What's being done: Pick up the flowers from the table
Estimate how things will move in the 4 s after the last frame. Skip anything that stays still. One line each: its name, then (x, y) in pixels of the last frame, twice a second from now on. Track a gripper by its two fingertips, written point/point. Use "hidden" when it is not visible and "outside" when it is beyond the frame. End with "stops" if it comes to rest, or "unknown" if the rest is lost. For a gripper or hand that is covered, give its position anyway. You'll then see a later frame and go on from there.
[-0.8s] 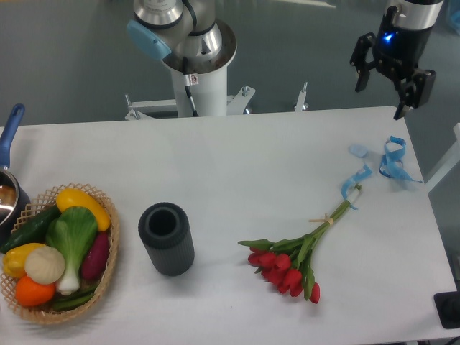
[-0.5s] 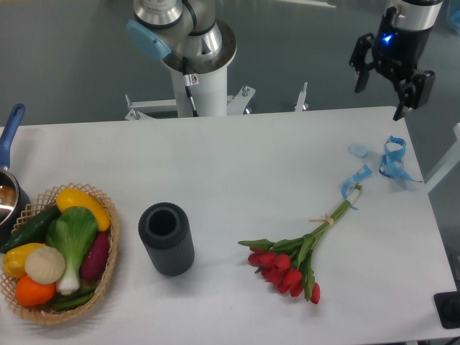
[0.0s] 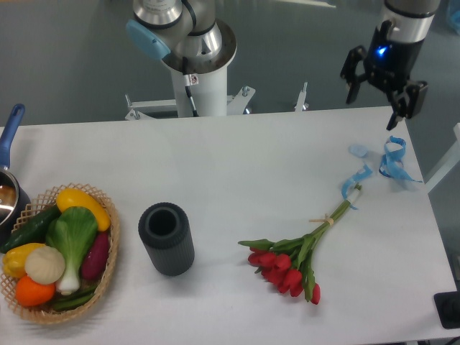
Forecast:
bouquet of red tulips: (298, 253) (298, 253) (298, 253) (298, 253) (298, 253) (298, 253) (300, 253) (319, 251) (302, 225)
gripper: (389, 125)/(352, 101) (350, 176)/(315, 153) (331, 223)/(298, 200) (328, 240)/(297, 217) (327, 249)/(297, 225) (319, 247)/(300, 232) (313, 242)/(310, 239) (337, 238)/(334, 236) (307, 219)/(303, 218)

